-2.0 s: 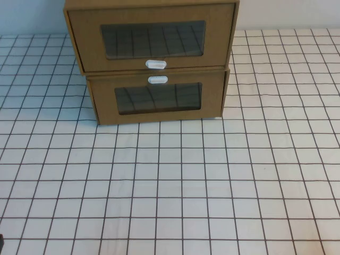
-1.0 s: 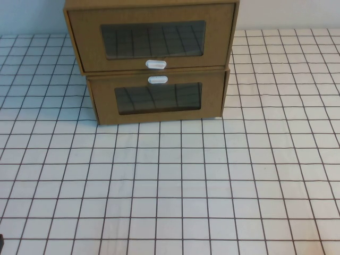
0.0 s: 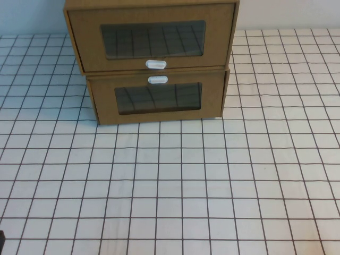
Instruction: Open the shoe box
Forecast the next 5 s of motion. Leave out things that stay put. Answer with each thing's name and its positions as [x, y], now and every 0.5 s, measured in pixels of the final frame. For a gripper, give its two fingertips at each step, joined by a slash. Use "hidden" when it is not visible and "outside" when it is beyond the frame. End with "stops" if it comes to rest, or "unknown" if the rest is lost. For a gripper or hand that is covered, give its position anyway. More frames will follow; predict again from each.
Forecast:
brown cardboard shoe box drawer: [155, 37] [155, 37] [155, 37] [155, 37] [155, 37] [155, 37] [155, 37] [155, 37] [155, 39] [155, 41] [156, 45]
left gripper: [1, 231]/[4, 235] outside outside [58, 29]/[55, 52] outside outside outside outside outside outside [117, 3]/[126, 2]
right gripper: outside outside outside outside outside outside outside [217, 101]/[212, 108] [185, 87]/[177, 107] [160, 73]/[154, 94] [161, 66]/[157, 84]

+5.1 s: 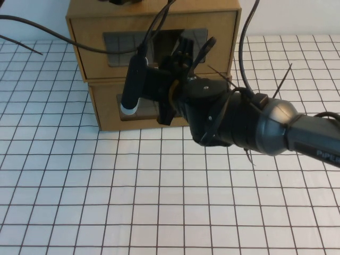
brown cardboard shoe box drawer: [156, 45] [156, 45] [155, 45] [155, 44] [156, 47] [156, 62] [158, 82] [156, 94] stops
right gripper: [162, 65]/[158, 83] [160, 68]/[157, 83] [158, 68]/[156, 77] [155, 66]/[154, 72] [156, 74]/[155, 80] [157, 108]/[156, 114] [165, 148]/[162, 158] [180, 155]/[171, 182] outside outside outside

